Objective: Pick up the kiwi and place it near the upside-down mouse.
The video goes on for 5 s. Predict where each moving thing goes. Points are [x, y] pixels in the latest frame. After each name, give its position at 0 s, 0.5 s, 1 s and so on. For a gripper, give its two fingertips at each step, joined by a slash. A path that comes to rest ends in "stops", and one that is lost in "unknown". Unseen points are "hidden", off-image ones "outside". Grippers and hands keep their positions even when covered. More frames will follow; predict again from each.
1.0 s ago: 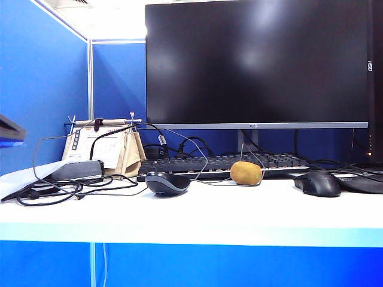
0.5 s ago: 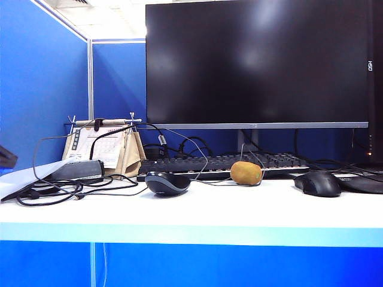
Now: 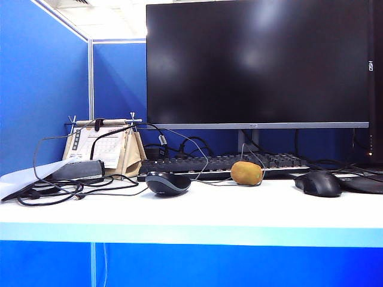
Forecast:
brown kiwi: [247, 173] [247, 173] [247, 173] [247, 173] [248, 173] [248, 163] [245, 141] [220, 118] [156, 138] [172, 185] [174, 191]
robot's left gripper: outside [102, 67]/[102, 67] [127, 32]/[127, 31] [134, 26]/[134, 25] [133, 27]/[134, 26] [133, 27]/[134, 26] [133, 15]/[134, 14] outside outside outside outside
robot's right gripper: outside outside [340, 13]/[346, 14] [270, 59]/[301, 70] [238, 144]/[262, 149] [237, 172]/[258, 173] [236, 140]/[253, 144] [210, 115]/[226, 122] [141, 140]/[162, 142] [157, 189]/[178, 188] [159, 195]/[180, 194]

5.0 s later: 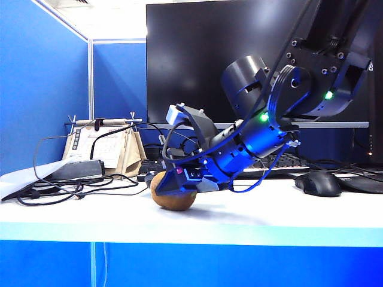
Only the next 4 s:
robot's left gripper: outside outside outside [22, 0]/outside outside/[1, 89] outside outside outside outside
robot's right gripper: [159, 194]/[180, 194] [158, 197]/[182, 196] [149, 192]/[187, 192] [171, 66]/[203, 75] outside outside outside outside outside

